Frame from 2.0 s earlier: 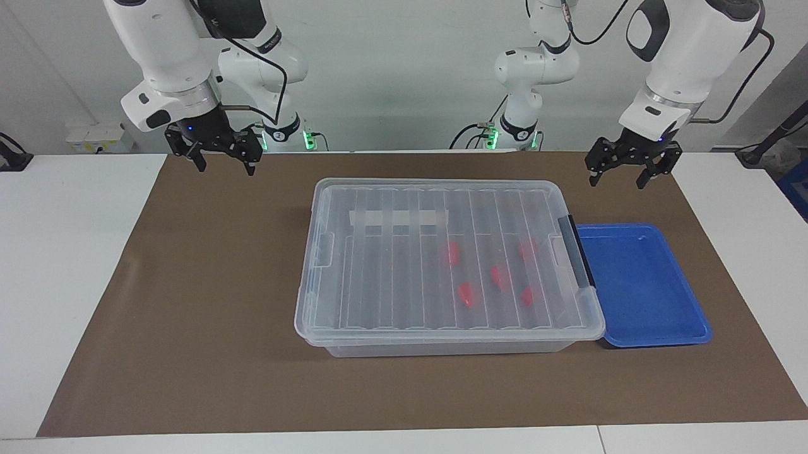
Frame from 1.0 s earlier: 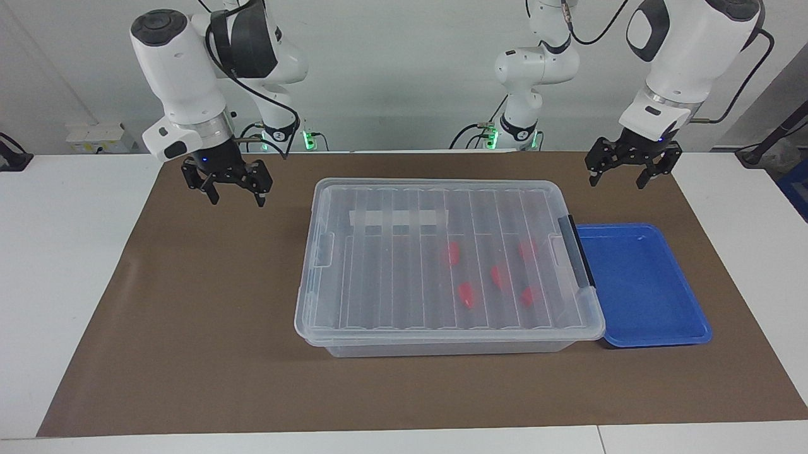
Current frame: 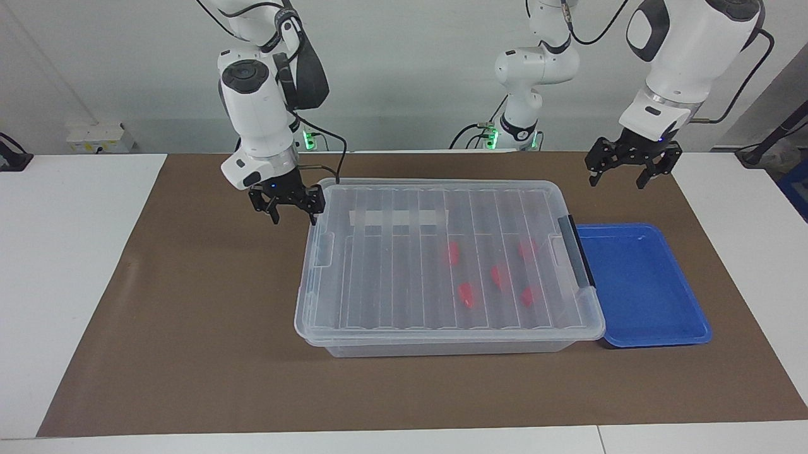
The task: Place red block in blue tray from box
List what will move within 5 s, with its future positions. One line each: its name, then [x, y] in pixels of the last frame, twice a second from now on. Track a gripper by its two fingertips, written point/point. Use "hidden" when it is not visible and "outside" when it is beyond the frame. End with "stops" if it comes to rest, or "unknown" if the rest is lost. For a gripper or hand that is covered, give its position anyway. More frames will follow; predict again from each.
clear plastic lid: [444, 255] [444, 255] [434, 255] [414, 255] [375, 252] [359, 249] [344, 245] [337, 243] stops
robot's left gripper: [596, 182]/[640, 184] [596, 182]/[640, 184] [596, 182]/[640, 184] [596, 182]/[640, 184] [596, 182]/[640, 184] [596, 182]/[640, 184] [587, 192]/[626, 187] [514, 237]/[549, 225] [493, 272]/[524, 262] [487, 282]/[514, 274] [501, 272]/[512, 268]
robot's right gripper: [278, 221]/[313, 223] [284, 221]/[315, 222] [288, 225]/[318, 225] [264, 227]/[293, 227] [225, 230]/[255, 226] [202, 231]/[232, 226] [189, 231]/[219, 225] [183, 230]/[213, 225] [183, 229]/[213, 226] [185, 227]/[214, 228] [192, 228]/[210, 229]

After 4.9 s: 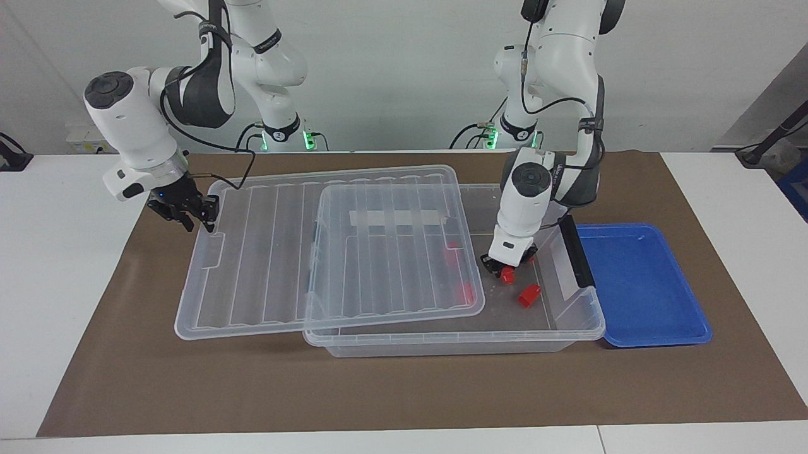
clear plastic lid: [335, 243] [324, 260] [323, 263] [332, 255] [336, 252] [336, 252] [336, 252] [336, 252] [336, 252] [336, 252] [345, 252]
red block: [506, 272] [544, 240] [635, 236] [636, 251] [621, 257] [618, 256] stops
robot's left gripper: [498, 274]/[510, 271] [533, 232]/[545, 226] [633, 223]/[648, 222] [623, 254]/[636, 254] [612, 256]/[625, 255] [610, 255]/[622, 254] [603, 254]/[630, 252] [621, 236]/[657, 235] [633, 184]/[676, 183] [595, 181]/[639, 185] [586, 184]/[631, 189]
robot's right gripper: [191, 228]/[211, 229] [197, 227]/[204, 228] [198, 226]/[205, 227] [204, 224]/[211, 224] [209, 223]/[216, 223] [191, 218]/[224, 218] [172, 195]/[215, 195] [162, 181]/[206, 184] [173, 208]/[184, 209] [180, 239]/[181, 239] [193, 248]/[194, 248]

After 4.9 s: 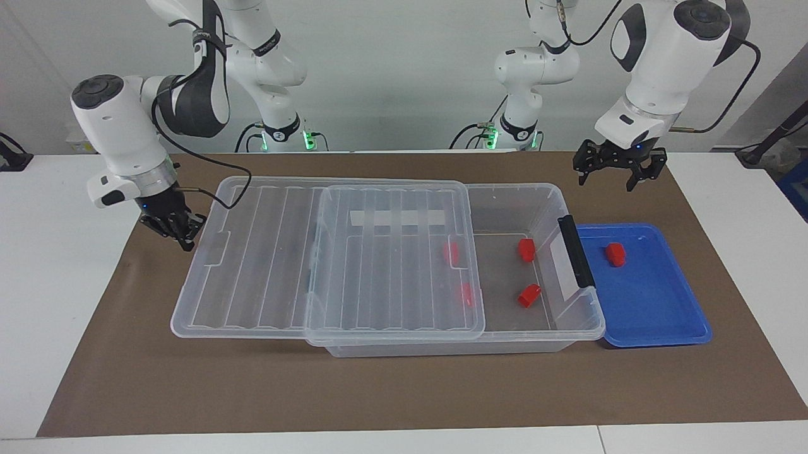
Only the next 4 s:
clear plastic lid: [336, 252] [367, 252] [399, 252] [425, 253] [439, 253] stops
robot's left gripper: [584, 182]/[629, 186] [582, 193]/[626, 198] [581, 192]/[625, 196] [581, 192]/[625, 196] [583, 193]/[625, 195] [597, 192]/[637, 192] [602, 190]/[642, 189] stops
robot's right gripper: [189, 248]/[189, 248] [219, 249]/[219, 249] [265, 245]/[265, 245] [290, 240]/[290, 240] [300, 238]/[300, 238] [299, 239]/[302, 238] [249, 220]/[284, 219] [199, 190]/[244, 192] [181, 176]/[226, 180]

